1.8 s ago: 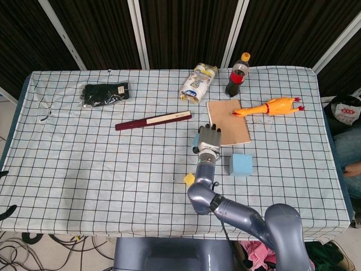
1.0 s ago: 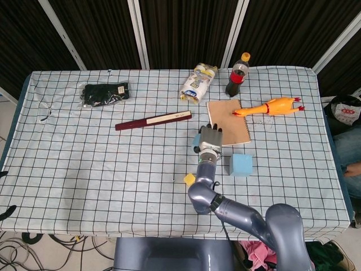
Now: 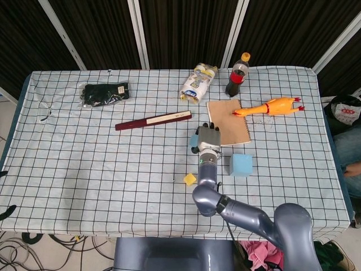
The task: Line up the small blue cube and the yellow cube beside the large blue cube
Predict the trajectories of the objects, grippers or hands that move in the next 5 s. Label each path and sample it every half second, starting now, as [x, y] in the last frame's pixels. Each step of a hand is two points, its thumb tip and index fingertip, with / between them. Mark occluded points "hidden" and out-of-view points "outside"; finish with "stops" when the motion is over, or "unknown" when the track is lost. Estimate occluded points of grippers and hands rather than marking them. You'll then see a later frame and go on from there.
small blue cube: [197, 142] [206, 151] [214, 158] [219, 163] [221, 164] [224, 164] stops
right robot hand: [193, 148]/[197, 133] [202, 159]/[204, 142] [212, 166]/[212, 150] [217, 171]/[217, 155] [220, 171]/[220, 155] [222, 171]/[222, 155] [223, 171]/[223, 156] stops

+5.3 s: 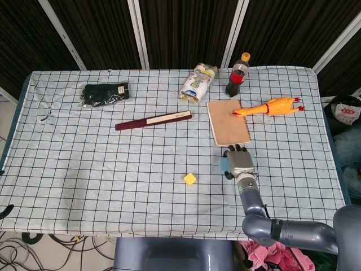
yellow cube: [190, 180] [190, 180] [190, 180] [190, 180] [190, 180] [190, 180] [190, 180] [190, 179] [189, 179] [189, 178] [199, 167]
right robot hand: [226, 172]/[225, 156] [226, 172]/[223, 154] [214, 177]/[209, 154] [201, 184]/[192, 159] [192, 190]/[179, 166] [194, 188]/[183, 170] [193, 187]/[185, 172] [191, 186]/[185, 173] [191, 185]/[185, 174] [190, 184]/[185, 174] [199, 171]/[197, 161]

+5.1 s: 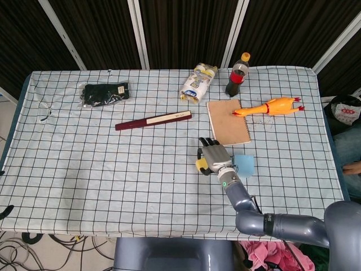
yellow cube: [201, 164] [205, 161] [207, 165] [207, 165] [205, 163] [208, 163] [209, 163] [210, 164] [211, 164] stops
right robot hand: [201, 169]/[199, 159] [204, 166]/[203, 156] [207, 169]/[206, 159] [205, 170]/[206, 160] [203, 168]/[205, 157] [205, 168]/[207, 158] [207, 168]/[208, 158] [208, 168]/[210, 158] [209, 168]/[211, 158] [210, 168]/[212, 156] [211, 168]/[212, 154]

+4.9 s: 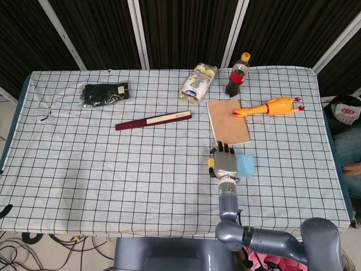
right robot hand: [210, 168]/[212, 154] [211, 169]/[212, 154] [212, 171]/[213, 156] [213, 172]/[214, 158] [213, 171]/[214, 155] [208, 172]/[207, 155] [202, 176]/[197, 158] [205, 176]/[199, 160] [210, 174]/[203, 158] [213, 174]/[206, 158] [216, 173]/[209, 158]

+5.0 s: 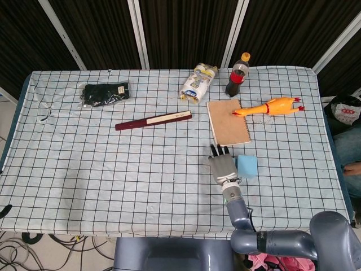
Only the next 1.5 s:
right robot hand: [216, 173]/[209, 158] [213, 173]/[206, 158] [212, 160]/[205, 134] [267, 170]/[268, 141]

